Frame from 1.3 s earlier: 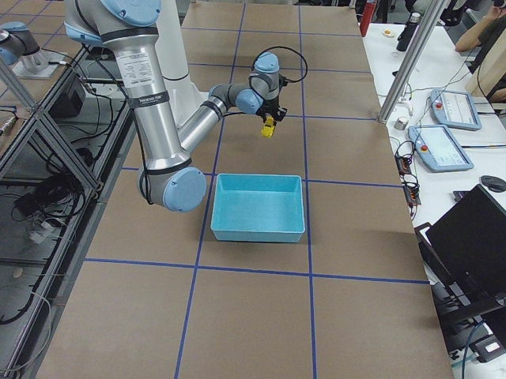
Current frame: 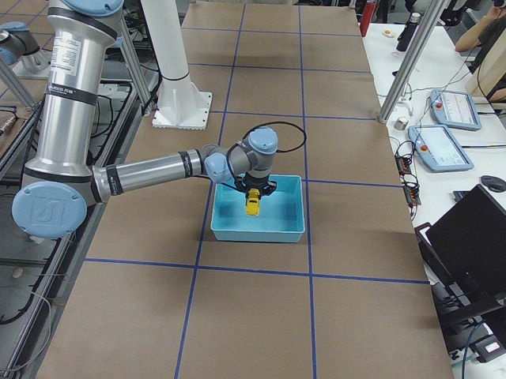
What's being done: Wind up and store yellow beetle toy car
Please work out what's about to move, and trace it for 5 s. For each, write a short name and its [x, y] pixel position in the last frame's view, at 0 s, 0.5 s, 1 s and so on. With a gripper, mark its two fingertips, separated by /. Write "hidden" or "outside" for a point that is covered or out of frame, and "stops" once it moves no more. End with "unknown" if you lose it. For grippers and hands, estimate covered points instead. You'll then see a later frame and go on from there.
yellow beetle toy car: [253, 203] [255, 206] [258, 208] [259, 210] stops
robot's right gripper: [248, 196]/[259, 197] [252, 206]/[264, 208] [256, 205]/[267, 207] [253, 202]/[263, 204] [252, 202]/[263, 204] [253, 202]/[263, 204] [249, 199]/[268, 202] [256, 186]/[279, 190] [275, 174]/[299, 185] [294, 175]/[312, 194] [303, 188]/[311, 215]

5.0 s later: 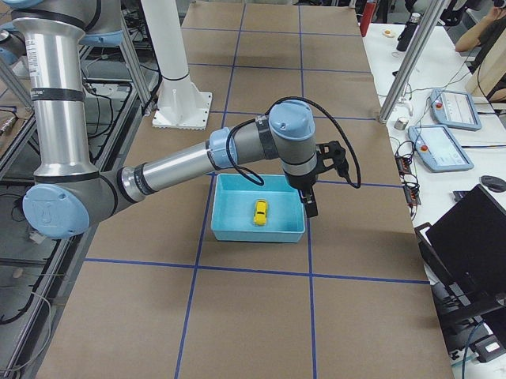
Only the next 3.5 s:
robot's right gripper: [302, 187]/[311, 215] [296, 227]/[293, 258] [290, 249]/[281, 279] [297, 242]/[292, 270] [301, 232]/[298, 259] [291, 232]/[288, 259] stops

